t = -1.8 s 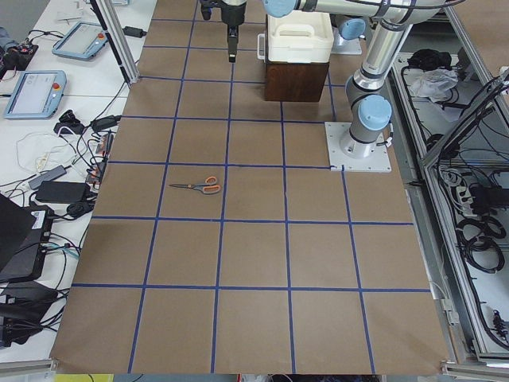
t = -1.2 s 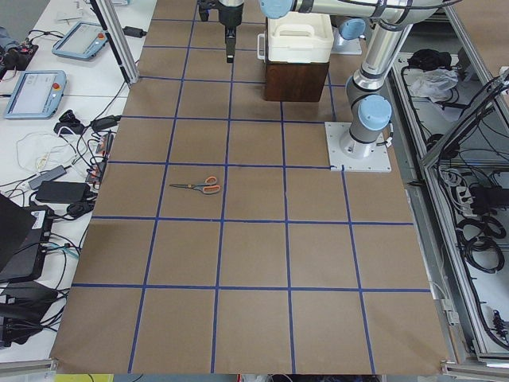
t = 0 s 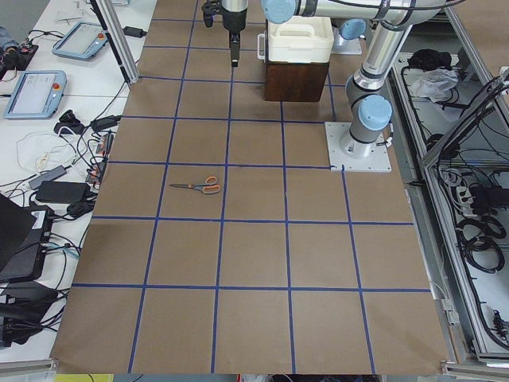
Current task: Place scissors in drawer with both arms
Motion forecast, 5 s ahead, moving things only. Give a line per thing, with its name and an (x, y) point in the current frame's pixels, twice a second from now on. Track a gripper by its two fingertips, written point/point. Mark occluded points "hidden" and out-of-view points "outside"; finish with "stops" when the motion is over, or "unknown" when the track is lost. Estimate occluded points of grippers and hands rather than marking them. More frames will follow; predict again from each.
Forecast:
robot's left gripper: (235, 69)/(234, 53) (230, 96)/(227, 80) (215, 128)/(213, 111) (207, 155)/(205, 137) (204, 179)/(205, 160) (197, 193)/(199, 174) (193, 195)/(196, 177) (194, 194)/(196, 178) stops
robot's right gripper: outside (229, 9)/(245, 2) (231, 27)/(249, 21) (234, 36)/(252, 31) (235, 44)/(254, 38) (237, 48)/(255, 42) (240, 49)/(258, 43) (243, 51)/(260, 44) (245, 53)/(262, 45) stops

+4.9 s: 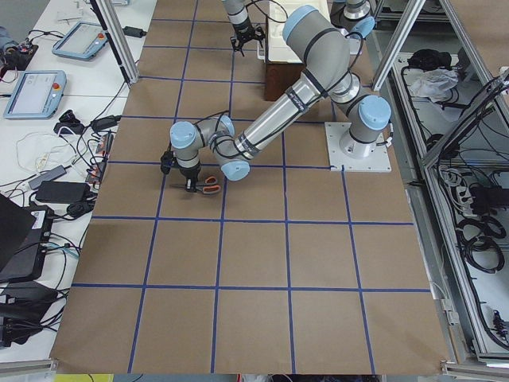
orange-handled scissors: (199, 186) (199, 186) (199, 184) (201, 164) (202, 146) (203, 132) (209, 103) (216, 68) (227, 47) (240, 40) (241, 42)
wooden drawer with white handle: (284, 52) (284, 52) (284, 52) (283, 52) (281, 52) (277, 52) (273, 52) (268, 52) (263, 52) (258, 52) (255, 52)
robot's left gripper: (194, 191)/(195, 181) (194, 190)/(196, 182) (194, 188)/(195, 183) (195, 175)/(196, 170) (197, 146)/(201, 142) (196, 131)/(202, 128) (197, 106)/(201, 101) (206, 67)/(207, 61) (225, 44)/(224, 38) (233, 47)/(233, 42) (235, 48)/(235, 43)
robot's right gripper: (245, 55)/(262, 47) (245, 57)/(262, 49) (245, 57)/(261, 49) (245, 59)/(262, 50) (241, 58)/(257, 50) (236, 57)/(252, 49) (230, 57)/(246, 49) (226, 57)/(242, 49) (222, 57)/(238, 49) (219, 55)/(236, 48) (216, 55)/(233, 48)

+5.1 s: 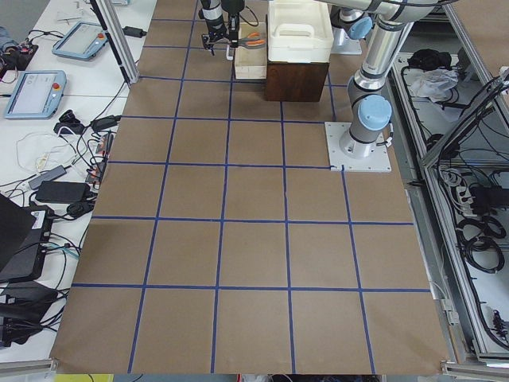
orange-handled scissors: (241, 42) (241, 42) (241, 42) (241, 42) (241, 42) (241, 42) (241, 42) (240, 46) (239, 52) (238, 53) (236, 47)
robot's left gripper: (235, 48)/(235, 43) (235, 48)/(235, 43) (235, 48)/(235, 43) (235, 48)/(236, 43) (236, 48)/(236, 43) (236, 48)/(236, 43) (236, 48)/(236, 43) (235, 52)/(237, 48) (234, 56)/(241, 53) (233, 52)/(240, 51) (232, 45)/(240, 45)
robot's right gripper: (215, 55)/(232, 48) (212, 54)/(229, 47) (211, 54)/(227, 47) (209, 54)/(225, 47) (207, 53)/(223, 46) (207, 40)/(223, 33) (209, 16)/(220, 5) outside outside outside outside

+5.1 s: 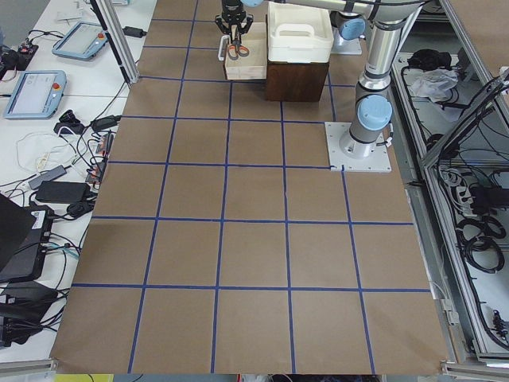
orange-handled scissors: (235, 45) (233, 40) (234, 37) (237, 39) (240, 43) (244, 47) (245, 49) (247, 52) stops
robot's left gripper: (233, 43)/(240, 43) (229, 38)/(235, 38) (232, 36)/(238, 36) (234, 42)/(240, 42) (237, 44)/(243, 44) (241, 45)/(247, 44) (244, 45)/(250, 45) (244, 45)/(253, 44) (238, 41)/(257, 40) (230, 34)/(250, 32) (218, 37)/(236, 29)

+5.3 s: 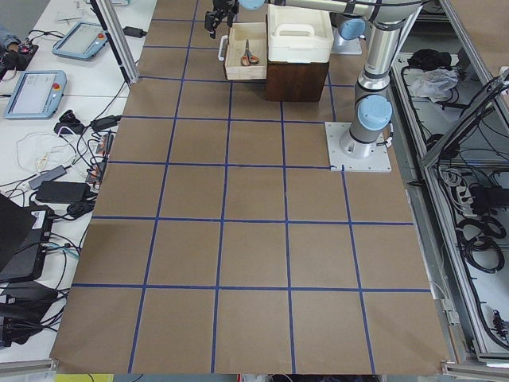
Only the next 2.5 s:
robot's left gripper: (213, 38)/(229, 27) (224, 34)/(231, 19) (231, 42)/(231, 26) (236, 49)/(233, 33) (239, 49)/(238, 33) (238, 48)/(238, 32)

